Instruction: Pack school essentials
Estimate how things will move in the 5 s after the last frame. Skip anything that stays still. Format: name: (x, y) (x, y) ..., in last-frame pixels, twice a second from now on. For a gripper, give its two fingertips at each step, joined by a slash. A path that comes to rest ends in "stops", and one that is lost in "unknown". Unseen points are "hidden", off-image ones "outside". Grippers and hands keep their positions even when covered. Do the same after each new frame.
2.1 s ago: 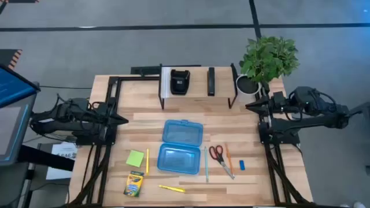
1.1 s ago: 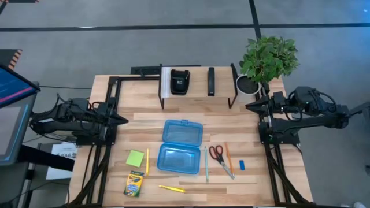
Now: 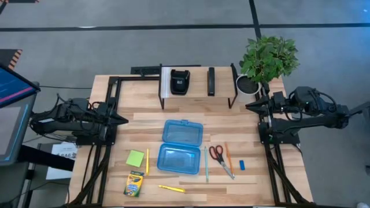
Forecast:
robot's left gripper: (129, 122)/(129, 122) (129, 122)/(129, 122) (129, 122)/(129, 122) (129, 122)/(129, 122) (129, 122)/(129, 122) (129, 122)/(129, 122) (130, 117)/(130, 117) (132, 110)/(132, 110) (146, 119)/(146, 119) (147, 135)/(149, 138) (145, 149)/(147, 151)

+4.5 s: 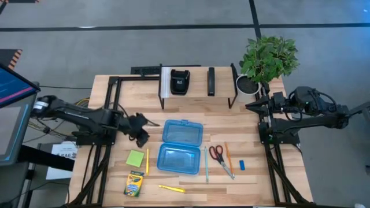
yellow pen: (147, 162) (147, 162) (147, 162) (146, 162) (145, 162) (149, 162) (159, 162) (169, 162) hidden hidden (173, 161)
robot's left gripper: (147, 135)/(149, 138) (145, 149)/(147, 151) (145, 155)/(148, 157) (145, 158)/(148, 160) (147, 158)/(147, 158) (149, 155)/(150, 155) (159, 152)/(159, 152) (172, 157)/(172, 157) (175, 157)/(175, 158) (178, 153)/(177, 159) (176, 157)/(175, 164)

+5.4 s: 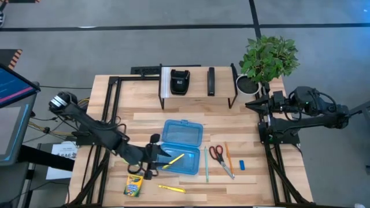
robot's left gripper: (170, 157)/(169, 163) (165, 157)/(164, 164) (162, 160)/(161, 167) (152, 151)/(150, 158) (146, 148)/(144, 155) (146, 147)/(144, 154) (146, 149)/(144, 156) (146, 146)/(144, 153) (148, 136)/(147, 143) (148, 133)/(147, 140) (149, 129)/(148, 136)
robot's right gripper: (245, 106)/(244, 104) (245, 104)/(245, 101) (234, 108)/(234, 105) (227, 113)/(227, 111) (222, 133)/(221, 131) (221, 147)/(222, 145) (228, 153)/(229, 152) (227, 151)/(228, 149) stops

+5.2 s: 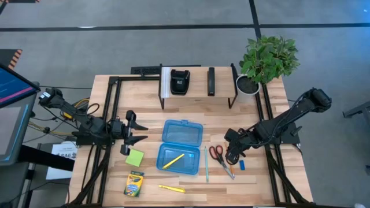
orange pencil: (230, 159) (230, 159) (230, 159) (232, 159) (235, 158) hidden hidden (180, 157) stops
robot's right gripper: (226, 151)/(228, 148) (227, 151)/(231, 147) (227, 157)/(231, 153) (229, 156)/(231, 154) (231, 153)/(231, 152) (225, 149)/(225, 149) (192, 151)/(192, 151) (178, 150)/(178, 150) (192, 151)/(192, 150) (223, 154)/(225, 152) (240, 160)/(246, 154)

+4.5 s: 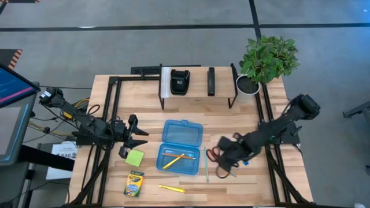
robot's right gripper: (223, 154)/(225, 152) (240, 160)/(246, 154) (242, 163)/(249, 157) (243, 165)/(247, 160) (244, 164)/(245, 163) (240, 161)/(240, 161) (238, 162)/(241, 159) (237, 159)/(241, 155) (239, 163)/(244, 158) (240, 164)/(246, 159) (243, 163)/(243, 163)

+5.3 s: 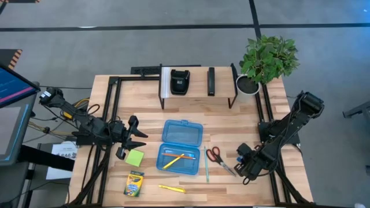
blue eraser: (242, 161) (242, 161) (242, 162) (242, 162) (241, 163) (240, 164) (240, 164) (240, 164) (239, 165) (225, 162) (217, 161)
robot's right gripper: (243, 163)/(243, 163) (241, 165)/(243, 163) (241, 169)/(246, 167) (239, 165)/(244, 164) (243, 164)/(247, 163) (241, 163)/(246, 161) (240, 164)/(244, 163) (241, 164)/(242, 163) (242, 163)/(242, 163) (235, 161)/(235, 161) (206, 155)/(206, 155)

